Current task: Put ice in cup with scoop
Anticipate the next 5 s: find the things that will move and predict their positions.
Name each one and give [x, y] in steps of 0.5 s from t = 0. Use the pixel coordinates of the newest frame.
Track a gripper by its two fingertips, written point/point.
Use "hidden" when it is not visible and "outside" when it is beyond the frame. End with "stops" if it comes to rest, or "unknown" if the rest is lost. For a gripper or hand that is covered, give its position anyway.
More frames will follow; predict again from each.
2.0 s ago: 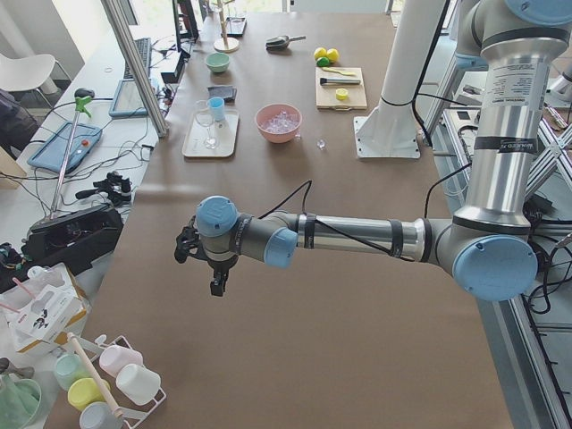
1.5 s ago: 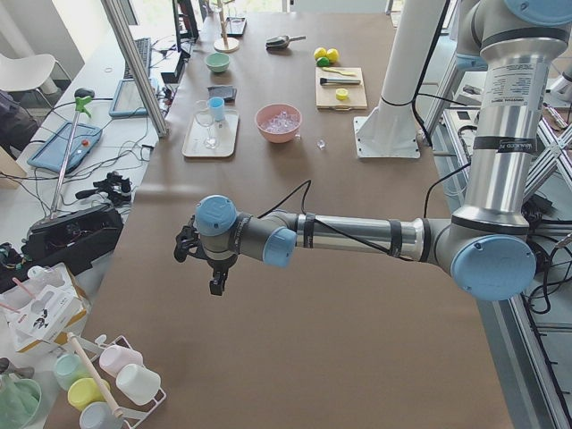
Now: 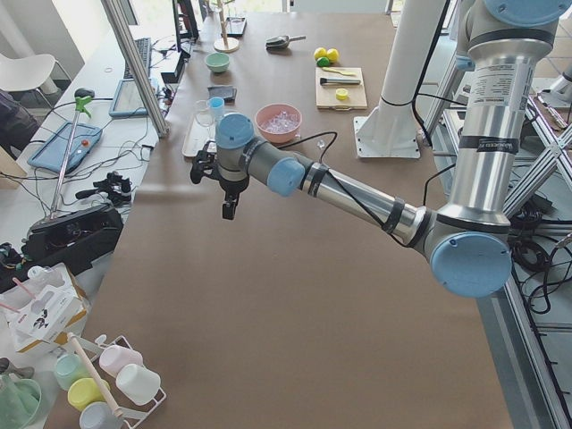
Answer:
metal scoop: [282, 42] [282, 42] [282, 42] [282, 42] [282, 42] [282, 42] [279, 42] [275, 42] [272, 42] [272, 47] [273, 54]
robot's left gripper: [236, 198]/[243, 174] [254, 168]/[265, 149] [271, 160]/[286, 145] [272, 157]/[292, 148] [274, 155]/[295, 150] [278, 152]/[299, 153] [275, 150]/[295, 152] [273, 149]/[293, 151] [270, 147]/[290, 147] stops
robot's right gripper: [300, 15]/[300, 8] [303, 24]/[304, 17] [305, 37]/[307, 30] [306, 46]/[307, 39] [306, 50]/[307, 43] [308, 51]/[308, 47] [309, 50]/[309, 48] [306, 48]/[306, 46] [301, 49]/[300, 47] [298, 43]/[296, 42] [295, 51]/[292, 50]

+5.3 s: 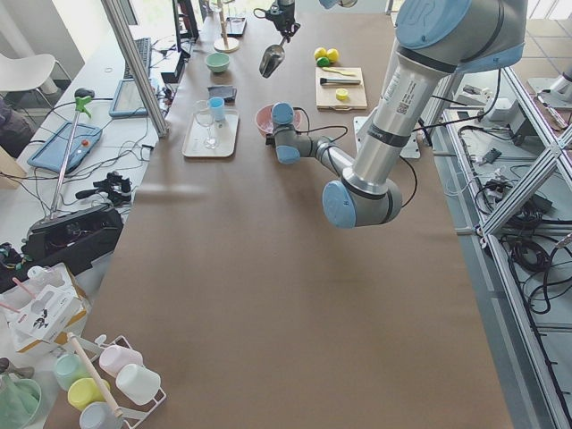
metal scoop: [273, 58] [278, 63] [283, 68] [282, 73] [281, 83] [282, 96] [282, 100] stops
robot's right gripper: [296, 51]/[293, 50] [300, 49]/[295, 48] [300, 50]/[296, 49] [293, 55]/[288, 54] [291, 68]/[286, 68] [291, 71]/[287, 72] [292, 72]/[287, 72] [294, 75]/[289, 76] [293, 80]/[288, 80] [294, 83]/[289, 83] [296, 84]/[292, 83]

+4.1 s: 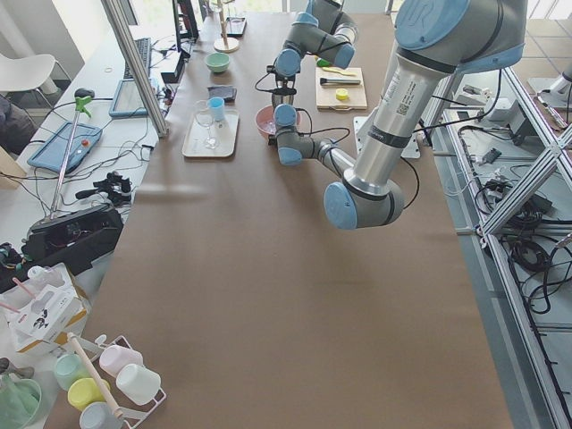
robot's right gripper: [292, 81]/[288, 81] [294, 83]/[290, 82] [297, 85]/[293, 84] [297, 88]/[293, 87] [295, 94]/[291, 92] [297, 97]/[293, 95] [296, 102]/[292, 100] [297, 108]/[293, 106] [299, 112]/[295, 110] [298, 108]/[294, 106] [295, 101]/[291, 100]

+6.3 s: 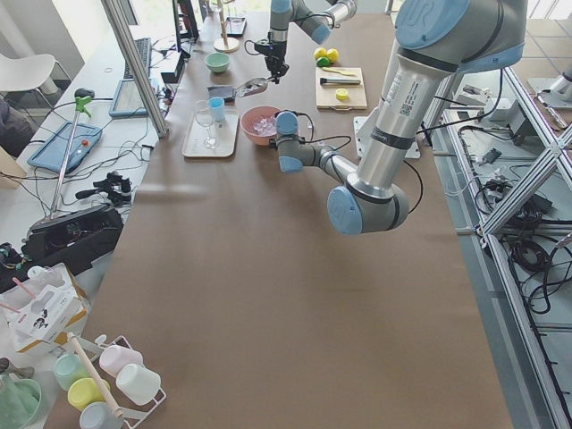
metal scoop: [255, 86] [244, 83] [233, 80] [222, 78] [221, 77] [222, 74] [227, 68] [244, 50] [260, 33] [265, 29] [267, 30]
robot's left gripper: [276, 150]/[296, 149] [275, 150]/[295, 148] [268, 154]/[288, 152] [269, 159]/[290, 154] [267, 168]/[286, 157] [248, 195]/[265, 177] [213, 244]/[227, 219] [213, 299]/[222, 267] [218, 311]/[227, 280] [222, 315]/[230, 283] [221, 316]/[230, 284]
robot's right gripper: [280, 87]/[277, 85] [269, 78]/[266, 76] [258, 76]/[255, 74] [251, 72]/[248, 70] [248, 68]/[244, 66] [247, 66]/[243, 65] [256, 51]/[253, 50] [282, 42]/[280, 40] [299, 37]/[299, 35] [300, 38]/[300, 36] [295, 46]/[295, 44]

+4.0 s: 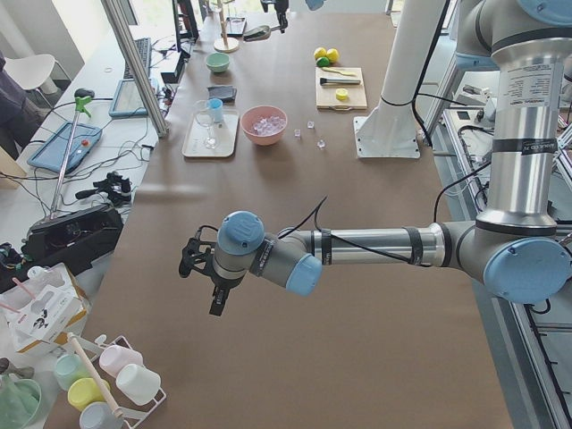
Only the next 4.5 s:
metal scoop: [260, 33] [264, 30] [268, 29] [264, 45] [266, 53] stops
robot's right gripper: [298, 38]/[298, 35] [301, 38]/[301, 36] [295, 45]/[295, 43] [293, 57]/[294, 55] [294, 60]/[294, 58] [292, 51]/[292, 46] [296, 21]/[297, 13] [304, 14]/[306, 6] stops

